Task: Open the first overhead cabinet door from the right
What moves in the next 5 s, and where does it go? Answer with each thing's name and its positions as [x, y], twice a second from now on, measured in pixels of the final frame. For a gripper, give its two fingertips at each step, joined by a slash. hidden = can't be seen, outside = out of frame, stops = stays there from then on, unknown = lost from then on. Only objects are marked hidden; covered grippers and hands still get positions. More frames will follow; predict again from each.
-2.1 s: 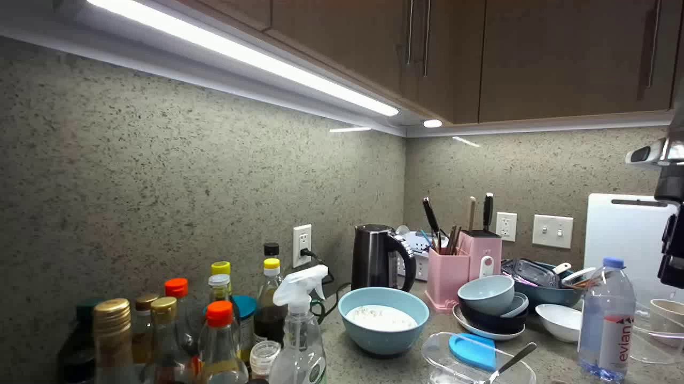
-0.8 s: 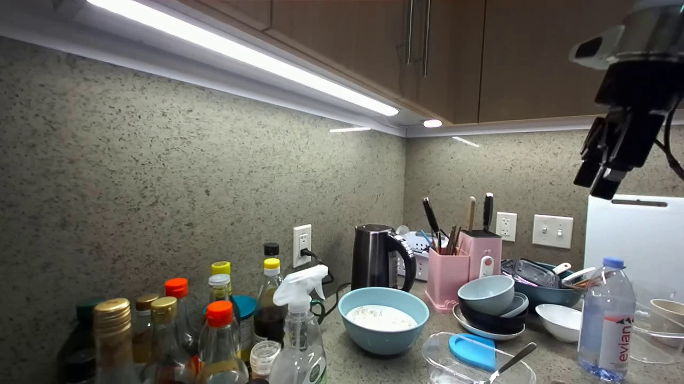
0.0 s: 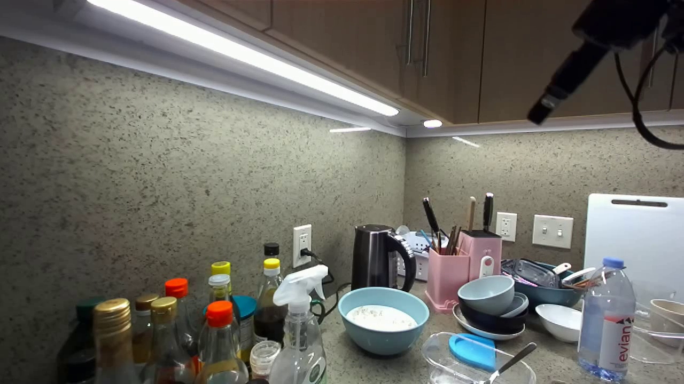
gripper: [534, 118]/[533, 123] [504, 74]/[491, 74] [479, 58]/[455, 45] [468, 45]/[442, 30] [467, 42]/[441, 27] [463, 43]/[437, 28] [442, 40]/[416, 24] [437, 41]/[410, 27] [444, 47]/[420, 35] [429, 44]/[418, 37] [423, 41]/[419, 38]

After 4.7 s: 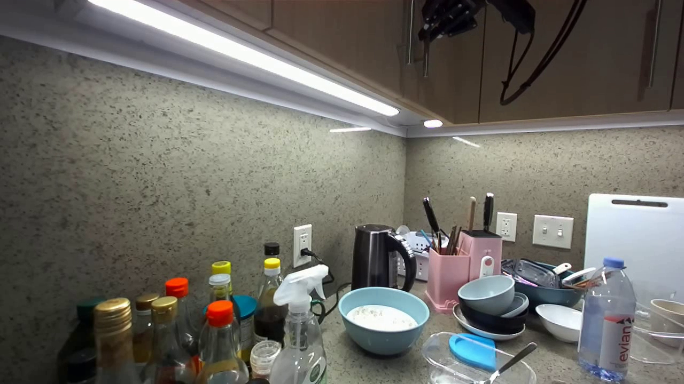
brown wooden cabinet door with metal handle: [436, 55] [439, 55] [454, 55] [465, 54] [467, 54] [471, 53] [477, 52] [485, 53] [493, 53] [498, 53] [502, 53]
gripper: [424, 42]/[418, 38] [427, 40]/[423, 37] [470, 35]/[466, 32] [479, 34]/[475, 31] [484, 35]/[480, 32] [497, 33]/[493, 30] [509, 33]/[504, 30] [514, 33]/[510, 31] [539, 34]/[534, 32] [544, 36]/[540, 33] [549, 37]/[546, 34]

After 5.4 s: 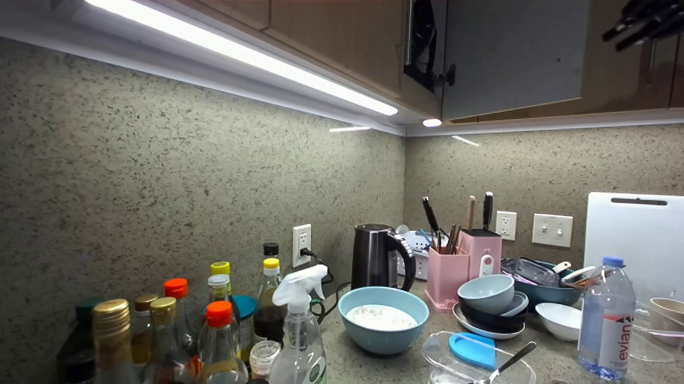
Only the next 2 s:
gripper: [617, 50]/[605, 41] outside outside [683, 16]/outside outside

